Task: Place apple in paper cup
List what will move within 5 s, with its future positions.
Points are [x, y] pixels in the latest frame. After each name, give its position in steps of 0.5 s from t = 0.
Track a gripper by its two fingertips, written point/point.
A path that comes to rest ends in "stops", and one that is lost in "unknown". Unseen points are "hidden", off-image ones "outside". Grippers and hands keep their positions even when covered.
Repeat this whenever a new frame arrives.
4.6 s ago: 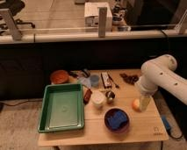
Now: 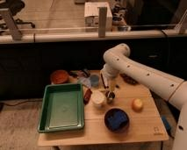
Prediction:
red-yellow apple: [137, 105] [137, 105] [137, 105] [137, 105] [137, 105] [138, 105] [137, 104] [136, 104] [136, 103] [135, 102] [134, 102]
robot's right gripper: [112, 91]/[104, 75] [119, 94]/[111, 77] [126, 95]/[118, 79] [128, 98]/[121, 82] [131, 102]/[125, 86] [135, 105]/[129, 89] [137, 107]/[131, 91] [136, 105]/[133, 96] [134, 100]/[134, 99] [134, 103]/[132, 97] [136, 107]/[130, 93]

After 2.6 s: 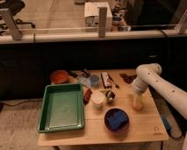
red-yellow apple: [138, 105] [137, 104] [136, 104] [135, 103] [135, 102] [134, 101] [134, 101] [138, 101] [139, 101] [138, 101] [139, 99]
robot's right gripper: [136, 105]/[130, 89] [137, 107]/[132, 92] [135, 103]/[133, 97] [134, 100]/[134, 99] [134, 103]/[131, 96] [135, 107]/[130, 93] [133, 105]/[129, 94] [133, 106]/[128, 94] [132, 104]/[128, 93] [137, 105]/[131, 88] [139, 106]/[134, 89]

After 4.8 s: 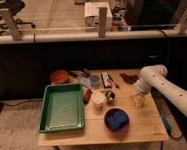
red-yellow apple: [139, 100] [138, 99] [138, 98] [137, 97] [137, 96] [136, 95] [136, 94] [134, 94] [132, 94] [130, 94] [128, 94]
robot's right gripper: [138, 105]/[133, 88] [139, 107]/[134, 90] [140, 105]/[137, 94] [139, 100]/[138, 98] [139, 99]/[139, 98] [135, 95]/[135, 94] [135, 98]/[133, 92] [132, 97]/[130, 93] [131, 97]/[129, 94] [129, 97]/[127, 93] [127, 97]/[125, 92]

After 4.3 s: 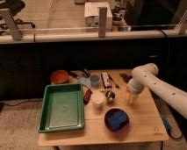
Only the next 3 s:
red-yellow apple: [131, 94] [129, 94] [127, 94] [126, 93] [124, 93] [123, 93] [123, 92]
robot's right gripper: [130, 98]/[128, 93] [128, 96]/[126, 93] [127, 96]/[125, 92] [126, 95]/[123, 91] [126, 97]/[121, 88] [126, 97]/[121, 88] [124, 94]/[121, 88]

